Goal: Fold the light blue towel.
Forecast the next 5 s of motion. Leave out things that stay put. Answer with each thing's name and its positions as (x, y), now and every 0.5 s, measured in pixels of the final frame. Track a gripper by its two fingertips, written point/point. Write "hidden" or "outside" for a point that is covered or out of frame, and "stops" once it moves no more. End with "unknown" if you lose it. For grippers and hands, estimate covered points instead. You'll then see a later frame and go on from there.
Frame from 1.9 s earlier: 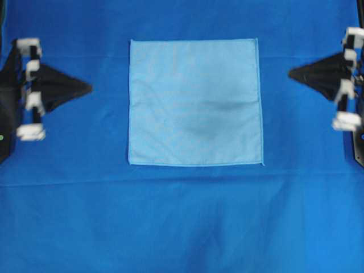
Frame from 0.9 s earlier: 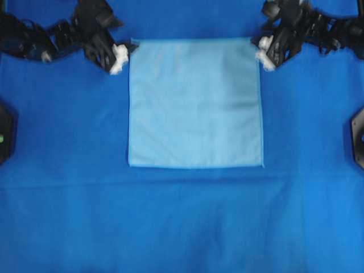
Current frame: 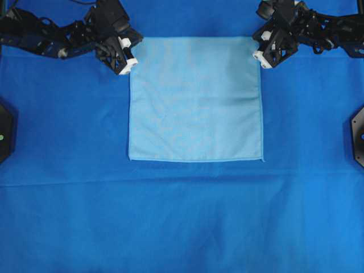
light blue towel: (196, 100) (196, 103) (197, 107) (197, 113) (196, 122) (196, 128) (196, 128) (196, 128) (196, 128) (196, 126) (198, 120)
robot's left gripper: (140, 37)/(142, 41) (144, 28)/(146, 32) (145, 34)/(147, 39) (141, 102)/(142, 107) (139, 146)/(138, 151) (141, 147)/(140, 153) (144, 131)/(140, 162) (142, 91)/(143, 120) (143, 82)/(146, 108) (139, 97)/(139, 101) (137, 95)/(138, 99)
robot's right gripper: (252, 37)/(257, 30) (257, 30)/(263, 22) (258, 40)/(264, 32) (257, 95)/(261, 86) (259, 137)/(262, 128) (255, 142)/(258, 133) (252, 151)/(260, 122) (253, 109)/(267, 82) (247, 104)/(261, 79) (249, 100)/(254, 90) (256, 93)/(261, 84)

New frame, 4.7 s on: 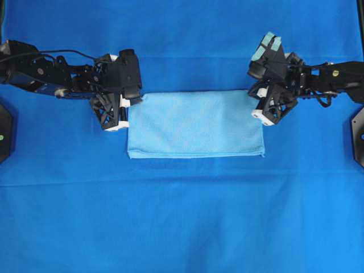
light blue towel: (196, 125) (200, 117) (202, 94) (212, 97) (220, 93) (225, 96) (240, 101) (235, 106) (214, 109) (213, 110) (209, 112)
robot's left gripper: (138, 97)/(139, 102) (139, 93)/(140, 98) (138, 85)/(138, 91) (158, 132)/(157, 138) (209, 156)/(208, 162) (239, 160)/(238, 167) (285, 168)/(283, 174) (222, 163)/(221, 169) (196, 167)/(196, 172) (199, 163)/(195, 188) (181, 155)/(174, 194)
robot's right gripper: (252, 100)/(257, 91) (261, 87)/(266, 77) (271, 79)/(276, 68) (260, 50)/(266, 40) (222, 15)/(228, 5) (221, 15)/(228, 5) (258, 22)/(265, 12) (216, 32)/(221, 23) (191, 36)/(196, 26) (189, 43)/(200, 19) (195, 43)/(209, 13)

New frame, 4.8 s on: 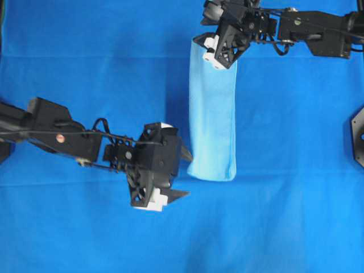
light blue towel: (213, 110) (204, 114) (202, 114) (202, 114) (202, 114) (202, 114) (202, 112) (202, 103) (203, 92) (204, 88) (203, 104)
robot's left gripper: (194, 157)/(188, 197) (154, 139)/(147, 180) (103, 93)/(99, 137) (103, 89)/(101, 132) (133, 58)/(139, 98) (166, 35)/(179, 66) (174, 38)/(186, 63) (180, 49)/(181, 53) (182, 26)/(183, 30) (180, 24)/(182, 29) (173, 80)/(174, 85)
robot's right gripper: (190, 43)/(204, 14) (222, 45)/(237, 14) (268, 86)/(278, 51) (269, 94)/(277, 59) (257, 63)/(272, 33) (229, 57)/(244, 32) (225, 62)/(239, 39) (230, 56)/(235, 47) (237, 36)/(244, 27) (239, 31)/(245, 21) (244, 78)/(249, 67)

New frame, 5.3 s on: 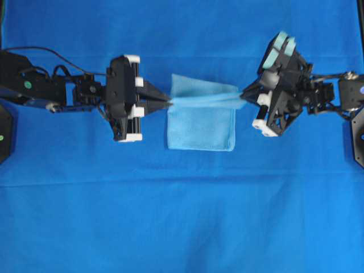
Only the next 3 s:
robot's left gripper: (168, 102)/(169, 107) (165, 123)/(165, 128) (166, 133)/(166, 138) (167, 121)/(164, 154) (156, 111)/(153, 146) (112, 96)/(108, 135) (56, 92)/(52, 131)
robot's right gripper: (245, 99)/(250, 88) (238, 121)/(242, 110) (238, 127)/(242, 116) (233, 137)/(243, 110) (236, 129)/(247, 96) (271, 109)/(282, 73) (315, 109)/(323, 75)

